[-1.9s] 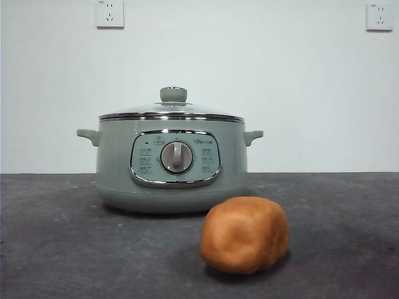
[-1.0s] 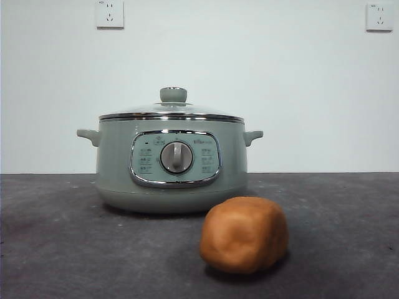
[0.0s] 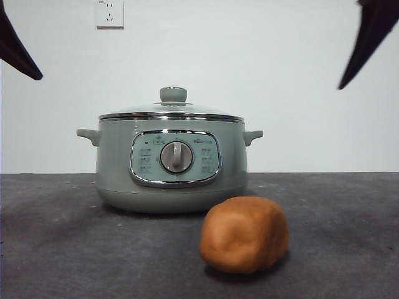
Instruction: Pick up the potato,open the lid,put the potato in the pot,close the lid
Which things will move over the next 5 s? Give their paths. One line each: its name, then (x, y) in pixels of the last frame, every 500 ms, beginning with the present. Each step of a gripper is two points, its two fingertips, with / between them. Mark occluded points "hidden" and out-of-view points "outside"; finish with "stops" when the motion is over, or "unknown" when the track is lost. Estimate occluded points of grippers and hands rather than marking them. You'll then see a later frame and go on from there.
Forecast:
orange-brown potato: (244, 235) (244, 235) (245, 235) (260, 234) (290, 172) (329, 68) (334, 57) (329, 58) (312, 58) (275, 53) (215, 51)
glass pot lid with green knob: (171, 109) (171, 109) (171, 109) (171, 109) (171, 109) (171, 109) (171, 109) (171, 109) (171, 106) (135, 69) (58, 50)
left gripper: (41, 78)/(0, 136) (61, 73)/(16, 133) (66, 71)/(24, 132) (66, 70)/(24, 130) (91, 62)/(48, 110) (152, 64)/(107, 85) (190, 92)/(151, 96) (188, 95)/(158, 97) (183, 92)/(160, 92) (149, 48)/(126, 50) (72, 29)/(48, 28)
right gripper: (340, 88)/(398, 151) (228, 141)/(327, 202) (200, 191)/(304, 231) (217, 225)/(308, 251) (247, 184)/(332, 194) (287, 81)/(372, 75) (296, 70)/(379, 58) (291, 70)/(374, 60) (273, 68)/(352, 65) (238, 60)/(306, 69) (185, 67)/(227, 84)

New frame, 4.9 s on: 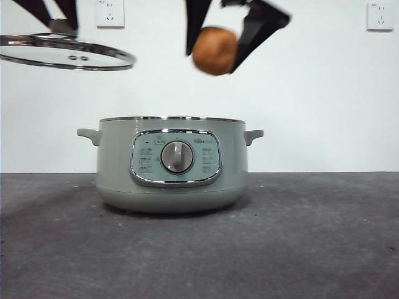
glass pot lid with green knob: (61, 49) (46, 52) (39, 57) (53, 64) (97, 61) (148, 76) (165, 103) (171, 106) (173, 109) stops
left gripper: (75, 29)/(51, 27) (61, 32)/(36, 30) (53, 37)/(29, 37) (68, 44)/(43, 44) (111, 39)/(85, 39) (163, 55)/(136, 56) (181, 88)/(155, 89) (185, 93)/(161, 94) (186, 96)/(163, 96) (185, 39)/(147, 49) outside
right gripper: (188, 55)/(231, 73) (172, 112)/(212, 123) (156, 140)/(200, 146) (159, 76)/(210, 88) (178, 0)/(225, 19) outside outside outside outside outside outside

